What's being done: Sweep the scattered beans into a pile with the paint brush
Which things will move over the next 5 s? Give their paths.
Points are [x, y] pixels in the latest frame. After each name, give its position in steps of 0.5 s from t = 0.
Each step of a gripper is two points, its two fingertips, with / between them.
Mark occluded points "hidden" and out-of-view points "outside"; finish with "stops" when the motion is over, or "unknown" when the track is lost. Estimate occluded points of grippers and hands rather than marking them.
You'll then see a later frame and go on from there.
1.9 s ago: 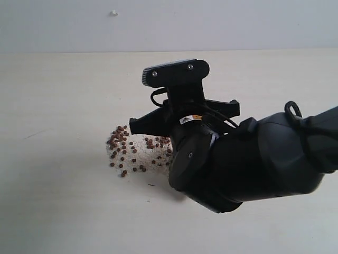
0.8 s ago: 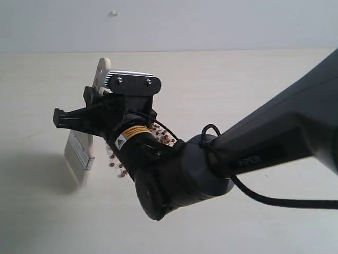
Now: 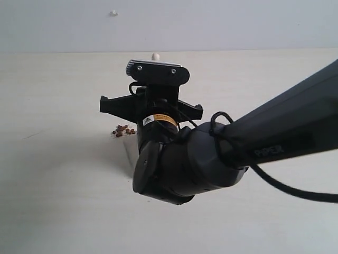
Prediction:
paint brush with pale wooden handle: [142, 130] [120, 113] [100, 108] [123, 108] [139, 107] hidden [135, 90] [141, 120] [148, 149] [146, 145] [143, 132]
brown beans with white grains: [151, 150] [151, 150] hidden [155, 150] [158, 151] [158, 151] [158, 151] [158, 151] [158, 151] [158, 150] [158, 146]
robot's right gripper: [146, 86]/[152, 86] [129, 61]/[136, 62] [96, 64]/[103, 65] [128, 78]/[133, 78] [142, 75]/[148, 75] [138, 44]/[145, 43] [108, 69]/[114, 64] [86, 132]/[89, 125] [121, 156]/[122, 150] [123, 122]/[125, 117] [119, 109]/[121, 105]

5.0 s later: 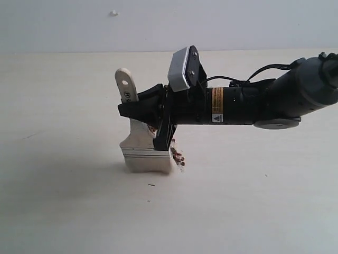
paint brush with pale wooden handle: [143, 132] [172, 95] [223, 92] [274, 88] hidden hidden hidden hidden hidden [139, 72] [141, 87]
robot's right gripper: [119, 109]/[121, 105] [144, 68]/[147, 64] [205, 75]/[211, 72] [284, 42]/[291, 40] [213, 85]/[220, 83] [173, 94]/[179, 92] [152, 87]/[157, 85] [152, 68]/[158, 66] [153, 73]/[156, 69] [111, 62]/[111, 55] [112, 95]/[111, 88]

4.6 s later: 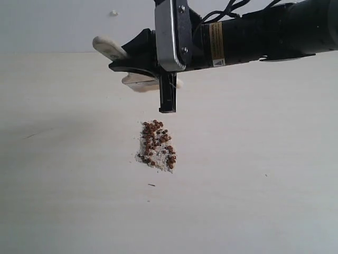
paint brush with pale wooden handle: [139, 72] [142, 90] [144, 108] [147, 104] [153, 66] [204, 42] [270, 33] [292, 91] [252, 134] [211, 161] [215, 161]
robot's right gripper: [111, 67]/[110, 59] [111, 94]/[111, 87] [124, 100]/[123, 95] [122, 94]/[122, 88] [126, 45]/[127, 40] outside outside [286, 55]/[292, 53] [206, 106]/[211, 108] [198, 125]/[202, 127] [200, 116]/[220, 122]

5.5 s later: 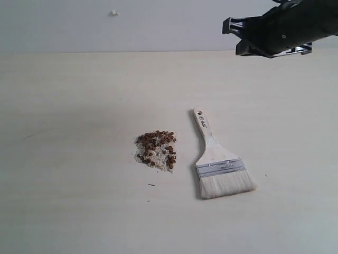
robot's right gripper: [238, 50]/[240, 51] [326, 43]/[327, 43] outside outside outside outside outside outside outside stops

